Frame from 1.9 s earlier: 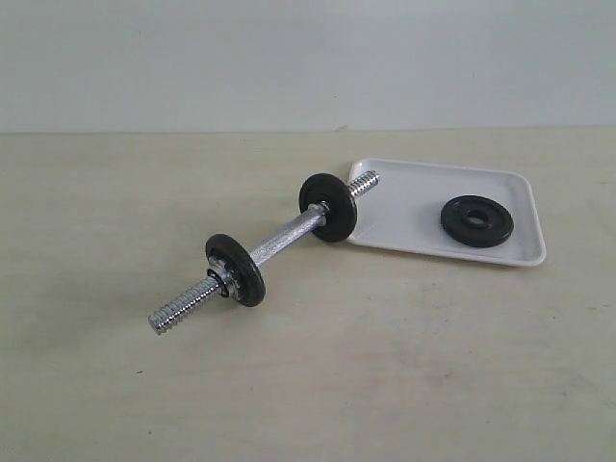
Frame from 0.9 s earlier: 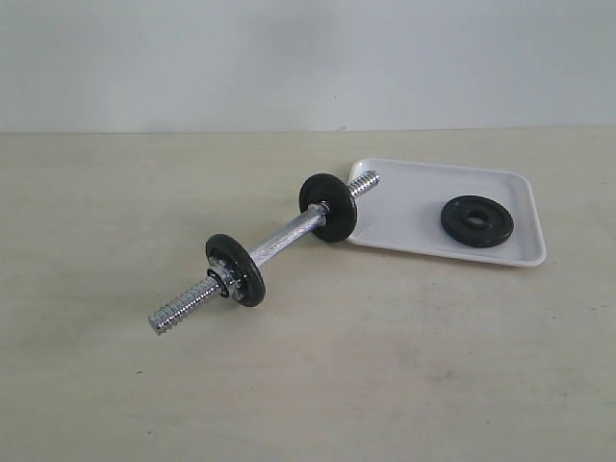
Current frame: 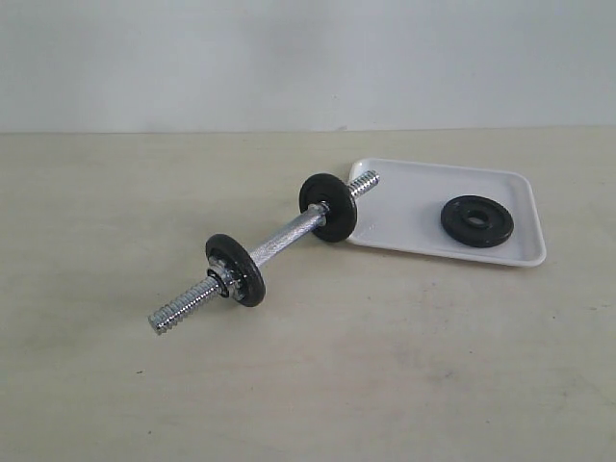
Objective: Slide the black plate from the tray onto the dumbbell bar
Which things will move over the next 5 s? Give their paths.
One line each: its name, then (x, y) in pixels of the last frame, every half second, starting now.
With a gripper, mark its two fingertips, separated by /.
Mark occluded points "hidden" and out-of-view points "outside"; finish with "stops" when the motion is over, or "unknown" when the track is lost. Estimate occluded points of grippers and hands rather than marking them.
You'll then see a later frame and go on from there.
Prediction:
left gripper: outside outside (33, 154)/(21, 125) (43, 158)/(71, 117) (170, 166)/(170, 128) (250, 191)/(248, 160) (310, 221)/(319, 197) (320, 237)/(326, 210) (316, 250)/(318, 218) (313, 263)/(310, 226) (324, 256)/(319, 220)
right gripper: outside outside outside outside (607, 188)/(614, 292) (598, 195)/(614, 295) (586, 203)/(614, 299) stops

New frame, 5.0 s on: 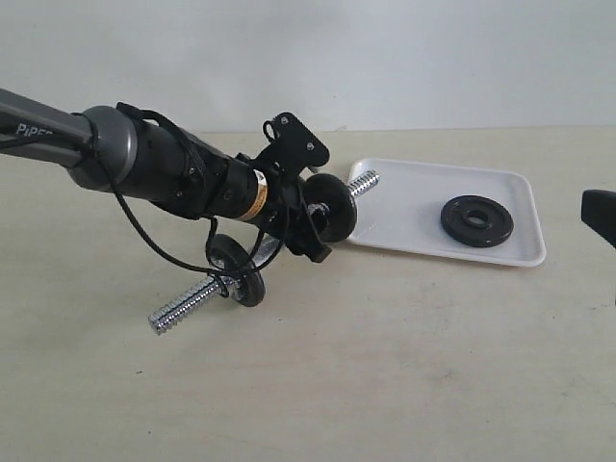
chrome dumbbell bar with plates: (277, 243) (275, 242) (264, 241) (253, 240) (246, 242) (246, 247) (245, 250) (246, 244) (246, 236) (247, 235) (249, 231)
left gripper: (324, 256)/(319, 220) (324, 266)/(318, 226) (315, 270)/(306, 226) (306, 274)/(294, 225) (299, 277)/(286, 226) (297, 281)/(286, 229) (295, 282)/(285, 230) (295, 275)/(286, 224) (295, 266)/(286, 219) (296, 264)/(286, 219) (297, 260)/(288, 216)
right gripper: (583, 206)/(614, 300) (583, 206)/(614, 300) (583, 206)/(614, 301) (583, 207)/(614, 301) (583, 207)/(614, 301) (583, 207)/(614, 301) (583, 207)/(614, 301) (583, 208)/(614, 302) (577, 209)/(606, 299) (547, 200)/(573, 260) (534, 147)/(579, 162)

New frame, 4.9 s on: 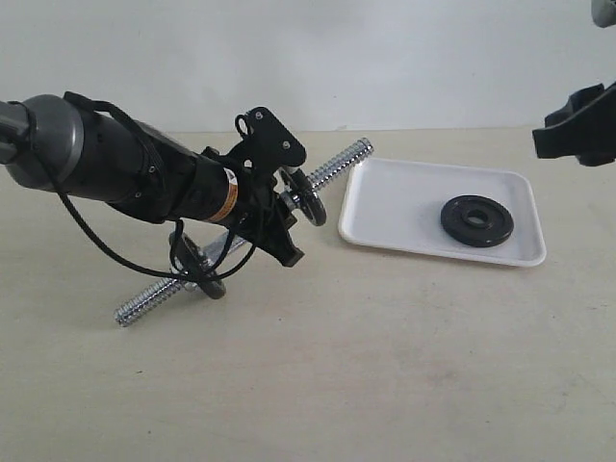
right gripper: (535, 143)/(580, 160) (528, 160)/(571, 173) (508, 142)/(531, 162) (474, 177)/(489, 193) (458, 182)/(473, 197) (443, 178)/(455, 196) (440, 192)/(453, 210) (436, 205)/(449, 225) (433, 195)/(444, 215) (430, 202)/(442, 220) (432, 202)/(443, 221)

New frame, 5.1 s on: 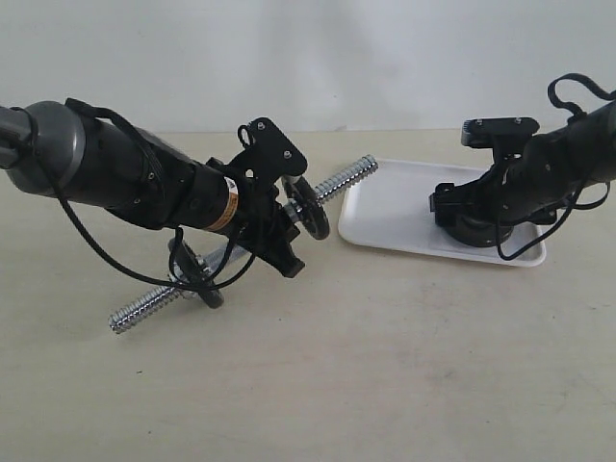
black weight plate: (476, 221) (479, 223) (478, 222) (462, 205) (446, 188) (443, 163) (430, 153) (408, 153) (389, 158) (382, 164) (382, 170)
left gripper: (297, 270)/(290, 226) (297, 265)/(291, 221) (297, 263)/(291, 218) (293, 270)/(288, 225) (289, 277)/(284, 232) (289, 277)/(284, 233) (289, 277)/(284, 233) (289, 278)/(284, 233) (291, 281)/(288, 237) stops
right gripper: (432, 202)/(444, 221) (433, 202)/(445, 222) (433, 200)/(444, 221) (421, 176)/(427, 202) (410, 152)/(410, 184) (410, 133)/(439, 166) (401, 125)/(447, 160) (383, 121)/(424, 164) (363, 125)/(404, 166) (354, 133)/(397, 171) (352, 141)/(397, 176)

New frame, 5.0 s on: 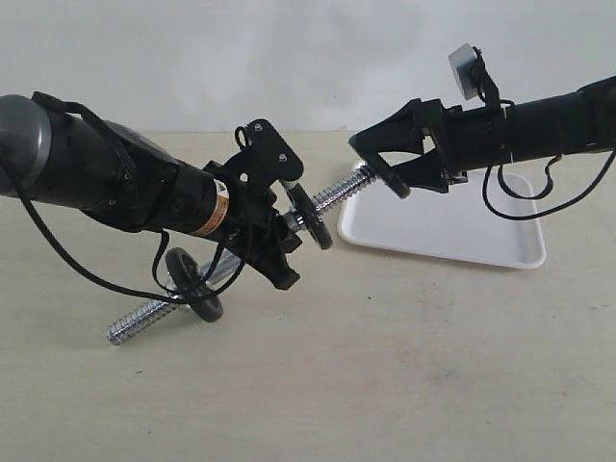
chrome dumbbell bar with plates: (249, 250) (244, 249) (243, 247) (243, 247) (243, 246) (243, 246) (243, 241) (243, 237) (243, 234) stops
black weight plate: (382, 170) (375, 168) (371, 164) (371, 164) (369, 162) (368, 162) (368, 154) (367, 147) (358, 149) (349, 153) (344, 155)
left gripper: (293, 282)/(292, 238) (290, 280)/(288, 236) (288, 276)/(286, 233) (288, 276)/(286, 233) (288, 275)/(286, 232) (288, 275)/(286, 232) (288, 270)/(286, 227) (288, 264)/(286, 221) (287, 262)/(286, 219) stops
right gripper: (352, 142)/(397, 176) (346, 140)/(390, 174) (341, 136)/(385, 170) (341, 136)/(385, 170) (340, 134)/(384, 168) (340, 133)/(384, 168) (339, 125)/(384, 161) (337, 118)/(384, 155) (329, 119)/(376, 158) (321, 122)/(368, 164) (316, 123)/(363, 167)

